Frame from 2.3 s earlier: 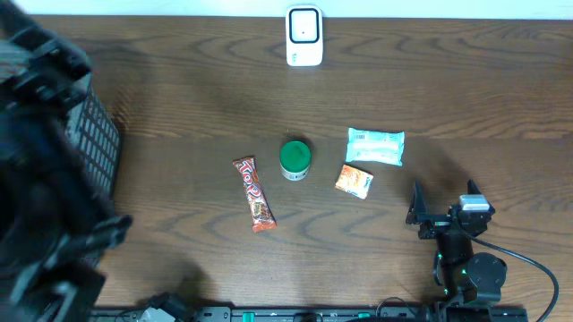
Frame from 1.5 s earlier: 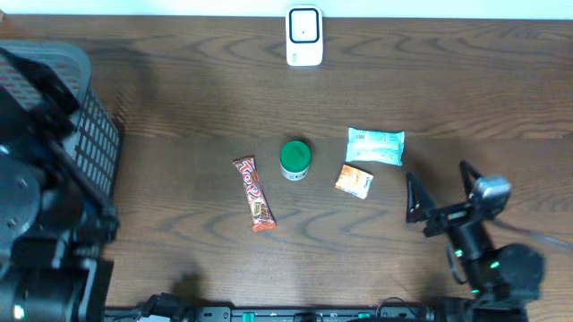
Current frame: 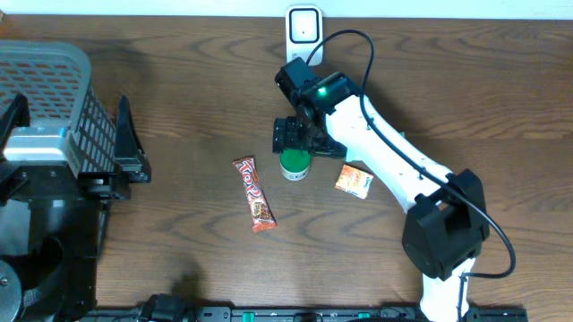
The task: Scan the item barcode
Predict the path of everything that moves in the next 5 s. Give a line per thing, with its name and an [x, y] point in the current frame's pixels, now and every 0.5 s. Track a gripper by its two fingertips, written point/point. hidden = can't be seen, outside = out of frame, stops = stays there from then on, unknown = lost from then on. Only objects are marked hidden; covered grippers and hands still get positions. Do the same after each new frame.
white jar with green lid: [295, 160] [296, 161] [297, 162] [299, 166] [301, 173] [303, 180] [308, 169] [315, 144] [334, 66] hidden hidden
robot's left gripper: [27, 95]/[122, 98] [28, 95]/[123, 98] [28, 95]/[123, 98] [28, 95]/[123, 98] [28, 95]/[124, 97] [59, 87]/[145, 91] [59, 87]/[145, 91] [59, 87]/[145, 91] [59, 87]/[145, 91] [59, 87]/[145, 91] [67, 80]/[151, 85]
robot's right gripper: [280, 148]/[324, 153] [277, 161]/[319, 164] [281, 166]/[311, 166] [292, 173]/[318, 172] [283, 182]/[311, 180] [281, 187]/[309, 188] [285, 194]/[313, 196] [291, 157]/[317, 162] [318, 50]/[347, 53] [280, 6]/[312, 2] [276, 2]/outside

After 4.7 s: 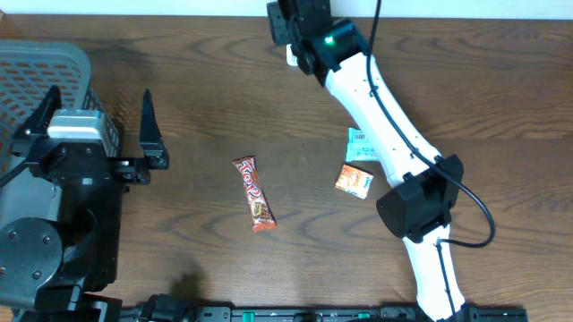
white jar with green lid: hidden hidden hidden hidden hidden [535, 138] [545, 158] [559, 186] [570, 210] hidden [570, 210]
robot's left gripper: [59, 87]/[145, 91] [71, 77]/[154, 83] [72, 75]/[155, 80] [75, 74]/[156, 79] [79, 70]/[160, 77] [74, 73]/[155, 76] [68, 77]/[151, 80] [68, 77]/[151, 80] [67, 77]/[150, 79] [66, 76]/[149, 79] [48, 93]/[136, 94]
robot's right gripper: [278, 6]/[309, 1] [279, 4]/outside [290, 5]/[317, 1] [289, 22]/[315, 17] [345, 37]/[377, 35] [503, 107]/[529, 125] [560, 186]/outside outside outside [419, 105]/[461, 130] [342, 162]/[380, 179]

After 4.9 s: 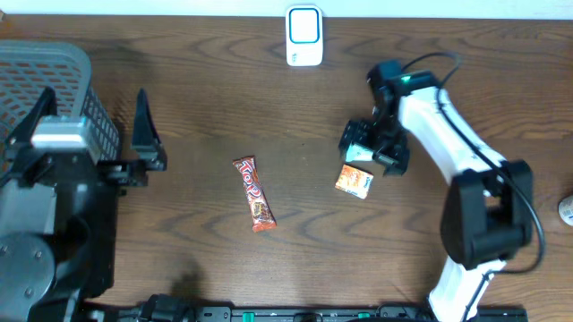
small orange packet: [354, 181] [354, 181] [346, 183] [348, 191] [349, 198] [336, 177] [319, 116] [311, 24] hidden hidden hidden
robot's left gripper: [52, 89]/[139, 91] [37, 104]/[128, 104] [38, 104]/[128, 105] [38, 104]/[128, 105] [54, 101]/[139, 102] stops
robot's right gripper: [343, 155]/[382, 173] [335, 175]/[372, 188] [337, 179]/[358, 186] [337, 187]/[358, 196] [337, 197]/[358, 207] [328, 187]/[347, 198] [304, 80]/[318, 87] outside outside outside [304, 12]/[317, 12]

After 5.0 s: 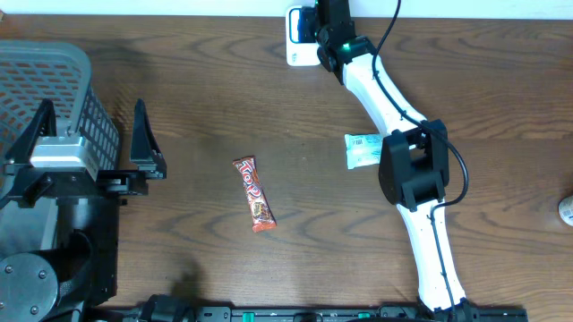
small orange packet: hidden [384, 66] [499, 121] [544, 179] [546, 181] stops
light teal wipes pack: [374, 149] [374, 149] [374, 149] [374, 149] [374, 149] [374, 149] [373, 152] [364, 166] [352, 176] [349, 178] [350, 181]
robot's left gripper: [51, 100]/[137, 100] [50, 99]/[137, 100] [43, 96]/[132, 96] [44, 97]/[132, 96] [42, 98]/[131, 98] [33, 111]/[123, 111] [25, 120]/[118, 119] stops
robot's right gripper: [304, 12]/[317, 12] [389, 55]/[405, 57] [503, 114]/[520, 123] [536, 148]/[566, 177] [504, 87]/[546, 117] [396, 113]/[430, 124] [382, 124]/[414, 123] [378, 151]/[379, 150] [357, 153]/[357, 153] [352, 162]/[352, 162] [348, 202]/[348, 202]

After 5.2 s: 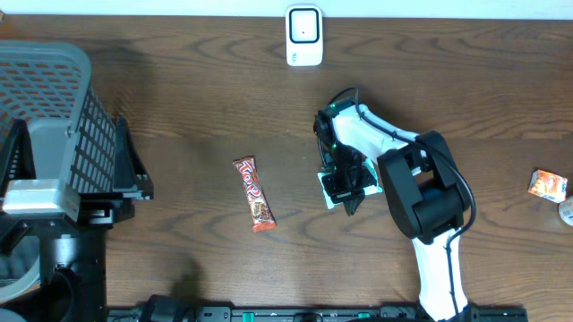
light teal wipes pack: [350, 182] [357, 170] [357, 170] [357, 170] [357, 170] [357, 170] [357, 170] [347, 177] [335, 185] [328, 184] [329, 171]
robot's right gripper: [350, 214]/[350, 214] [323, 173]/[323, 173] [320, 158]/[358, 150] [425, 146]/[492, 149] [403, 160]/[457, 169] [374, 172]/[410, 187] [363, 184]/[394, 202] [353, 162]/[379, 179] [346, 181]/[346, 181] [351, 168]/[351, 168] [356, 170]/[356, 170]

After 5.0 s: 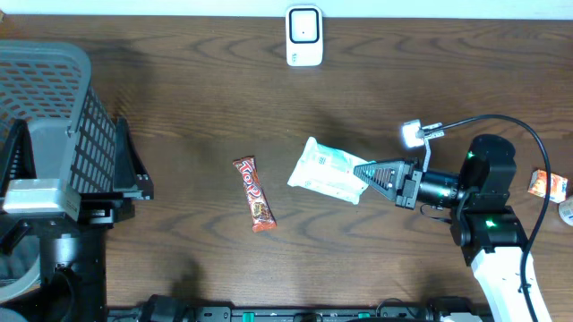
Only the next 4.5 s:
light teal wipes pack: [329, 171] [324, 147] [329, 91] [336, 23] hidden hidden [314, 39] [314, 41] [315, 52] [322, 72]
robot's right gripper: [356, 170]/[356, 170] [350, 160]/[350, 160] [350, 80]/[350, 80] [357, 13]/[357, 13] [341, 3]/[341, 3] [329, 12]/[329, 12] [312, 35]/[312, 35] [308, 40]/[308, 40] [300, 62]/[300, 62] [341, 55]/[341, 55]

